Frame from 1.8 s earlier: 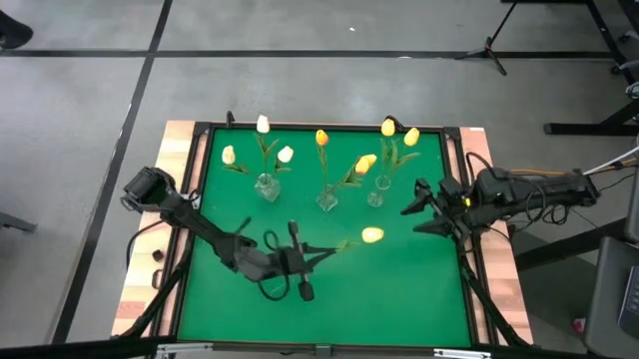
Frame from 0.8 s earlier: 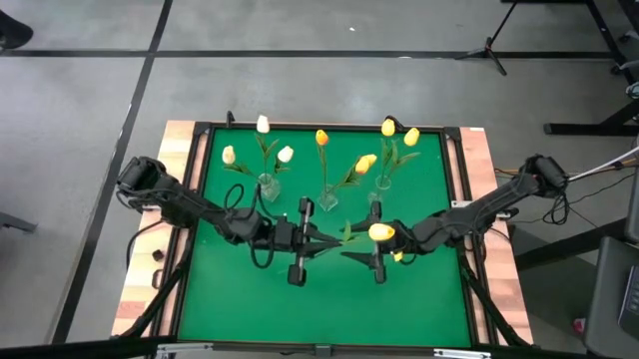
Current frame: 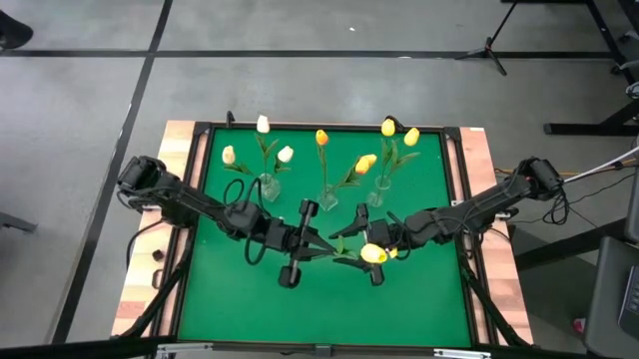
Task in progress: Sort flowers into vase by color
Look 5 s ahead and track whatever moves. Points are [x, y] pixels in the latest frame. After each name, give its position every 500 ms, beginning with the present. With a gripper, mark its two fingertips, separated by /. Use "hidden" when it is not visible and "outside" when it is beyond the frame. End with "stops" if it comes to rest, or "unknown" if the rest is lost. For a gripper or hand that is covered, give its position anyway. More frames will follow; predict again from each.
yellow tulip: [353, 254] [355, 250] [356, 246] [357, 241] [357, 236] [357, 234] [359, 234] [357, 235] [358, 244] [361, 248] [359, 241]
robot's left gripper: [334, 254]/[334, 254] [334, 250]/[334, 250] [331, 258]/[331, 258] [340, 241]/[340, 241] [340, 237]/[340, 237] [341, 234]/[341, 234] [343, 236]/[343, 236] [341, 237]/[341, 237] [341, 244]/[341, 244] stops
robot's right gripper: [333, 261]/[330, 239] [325, 259]/[320, 238] [326, 270]/[318, 248] [328, 262]/[323, 241] [322, 247]/[320, 226] [324, 249]/[319, 229] [324, 250]/[319, 229] [324, 250]/[320, 231] [323, 246]/[320, 235] [321, 239]/[321, 237] [323, 248]/[320, 233]

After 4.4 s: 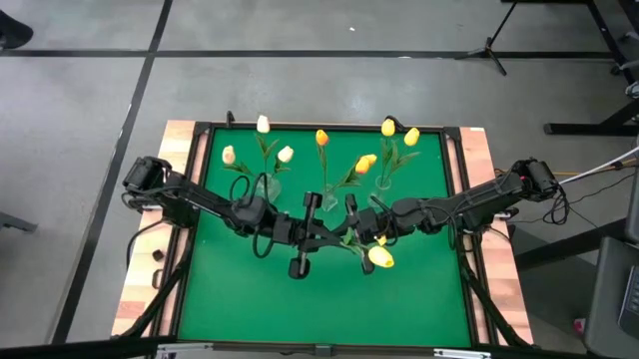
yellow tulip: [361, 249] [360, 243] [360, 241] [360, 240] [360, 239] [360, 238] [360, 238] [366, 229] [373, 218] [379, 207] [429, 168]
robot's left gripper: [341, 243]/[341, 243] [341, 243]/[341, 243] [342, 244]/[342, 244] [343, 242]/[343, 242] [343, 242]/[343, 242] [344, 243]/[344, 243] [344, 243]/[344, 243] [346, 239]/[346, 240] [342, 221]/[343, 231] [313, 218]/[315, 229] [292, 220]/[293, 231]
robot's right gripper: [322, 242]/[321, 238] [323, 246]/[320, 235] [327, 259]/[322, 243] [330, 264]/[323, 247] [330, 263]/[323, 246] [332, 267]/[324, 250] [326, 253]/[325, 251] [324, 248]/[324, 248] [324, 244]/[324, 244] [344, 216]/[344, 216] [399, 174]/[399, 174]

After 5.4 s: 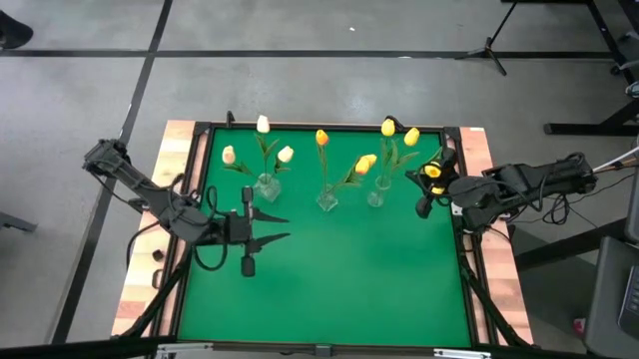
yellow tulip: [427, 171] [419, 163] [403, 154] [390, 157] [381, 168] [374, 183] stops
robot's left gripper: [289, 221]/[289, 232] [259, 205]/[257, 216] [257, 205]/[256, 216] [256, 205]/[255, 215] [256, 205]/[254, 216] [240, 190]/[239, 201] [210, 173]/[207, 182] [190, 198]/[182, 206] [196, 230]/[187, 237] [218, 238]/[210, 245] [225, 250]/[217, 257]
robot's right gripper: [406, 174]/[406, 174] [403, 172]/[403, 172] [393, 166]/[393, 166] [387, 170]/[387, 169] [385, 178]/[390, 170] [404, 175]/[407, 167] [437, 175]/[436, 165] [433, 192]/[429, 182] [420, 204]/[415, 194] [417, 205]/[412, 195] [410, 206]/[407, 196]

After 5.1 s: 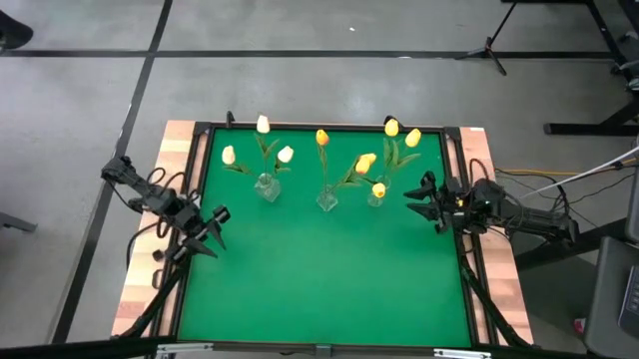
robot's right gripper: [407, 205]/[404, 196] [403, 212]/[400, 202] [406, 231]/[402, 221] stops

